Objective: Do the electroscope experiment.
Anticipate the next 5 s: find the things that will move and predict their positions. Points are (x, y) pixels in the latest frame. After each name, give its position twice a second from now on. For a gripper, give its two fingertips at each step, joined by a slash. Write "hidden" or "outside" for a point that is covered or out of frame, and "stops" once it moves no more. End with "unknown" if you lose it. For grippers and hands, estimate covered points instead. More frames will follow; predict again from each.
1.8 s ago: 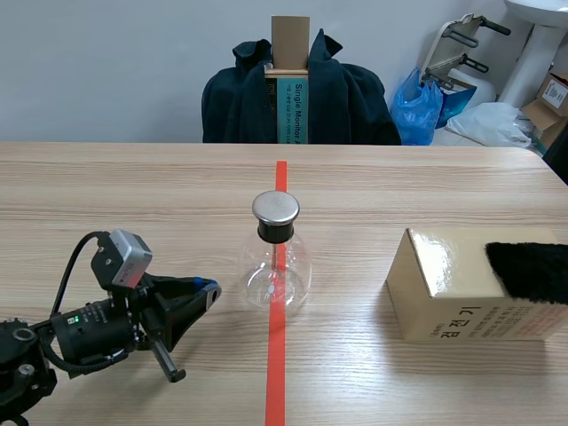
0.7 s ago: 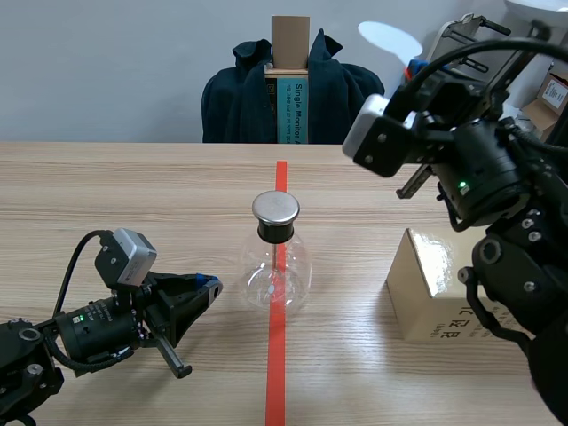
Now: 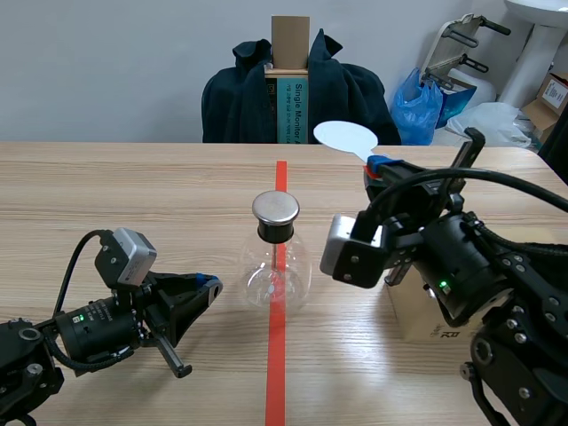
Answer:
white plastic paddle with red-taped handle: (351, 146) (328, 168) (320, 179) (305, 193) (289, 207) (289, 210) (313, 197) (336, 184) (343, 179) (300, 193) (290, 200)
robot's right gripper: (369, 168)/(369, 167) (350, 192)/(350, 191) (342, 203)/(342, 202) (318, 216)/(318, 215) (306, 228)/(306, 227) (311, 237)/(311, 236) (320, 228)/(320, 227) (358, 204)/(358, 203) (369, 200)/(369, 199) (322, 221)/(322, 220) (314, 228)/(314, 227)

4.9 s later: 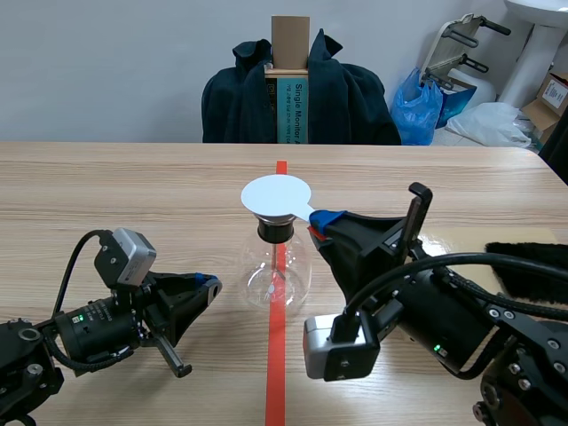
white plastic paddle with red-taped handle: (284, 202) (316, 191) (348, 180) (357, 178) (331, 189) (307, 199) (296, 204) stops
robot's right gripper: (314, 228)/(314, 227) (318, 225)/(318, 224) (362, 203)/(362, 202) (388, 196)/(388, 195) (364, 208)/(364, 207) (329, 225)/(329, 224) (323, 228)/(323, 227) stops

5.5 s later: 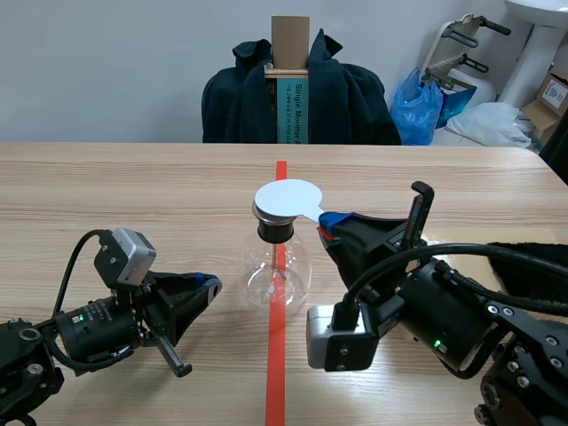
white plastic paddle with red-taped handle: (296, 204) (296, 204) (301, 202) (309, 199) (344, 189) (368, 183) (334, 192) (297, 204) (297, 204) (336, 192) (365, 183)
robot's right gripper: (322, 228)/(323, 227) (322, 228)/(323, 227) (322, 228)/(323, 227) (324, 228)/(324, 227) (364, 210)/(364, 209) (388, 204)/(388, 203) (354, 213)/(354, 212) (320, 230)/(320, 229) (317, 232)/(317, 231) (358, 212)/(358, 211) (389, 203)/(389, 202)

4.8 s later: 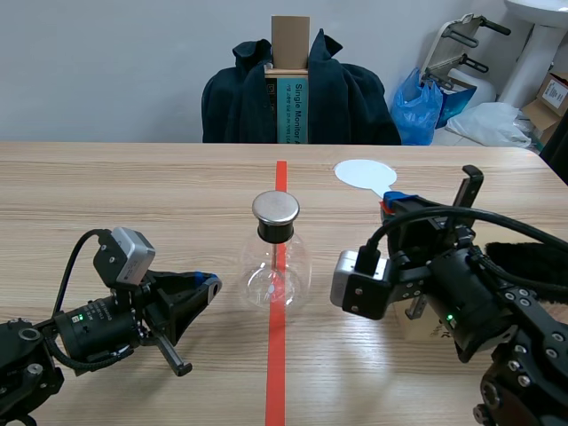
white plastic paddle with red-taped handle: (370, 182) (358, 183) (304, 201) (289, 208) (306, 200) (352, 173) (399, 116) (423, 32) hidden hidden (549, 158)
robot's left gripper: (214, 280)/(214, 280) (214, 280)/(214, 280) (214, 280)/(214, 280) (214, 280)/(214, 280) (214, 280)/(214, 280) (214, 280)/(214, 280) (213, 273)/(213, 273) (208, 274)/(208, 274) (185, 282)/(185, 282) (162, 228)/(162, 228) (124, 234)/(182, 310)
robot's right gripper: (386, 204)/(386, 203) (381, 204)/(382, 204) (327, 226)/(327, 225) (315, 234)/(315, 233) (331, 224)/(331, 223) (367, 201)/(368, 200) (415, 149)/(415, 148) (442, 73)/(443, 71) outside outside outside

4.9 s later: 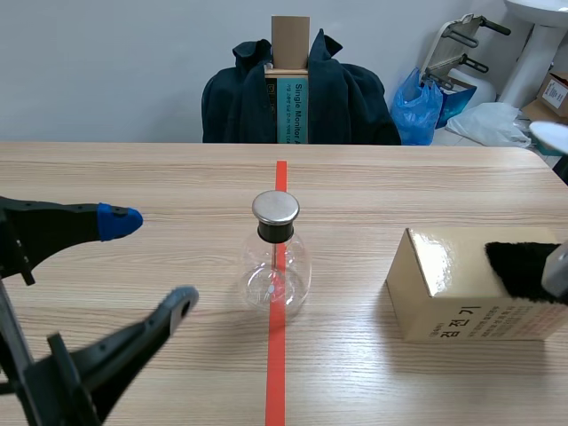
white plastic paddle with red-taped handle: (563, 143) (493, 220) (466, 265) (463, 274) stops
robot's left gripper: (134, 221)/(179, 276) (110, 213)/(177, 306) (102, 187)/(170, 277) (100, 177)/(169, 264) (100, 175)/(169, 261) (100, 174)/(169, 259) (100, 170)/(169, 256) stops
robot's right gripper: outside (513, 246)/(514, 245) (478, 305)/(478, 304) (479, 306)/(480, 305) (466, 326)/(511, 256) (537, 370)/outside outside (503, 217)/outside (405, 237)/(475, 152) (351, 251)/(414, 151) (334, 282)/(402, 189)

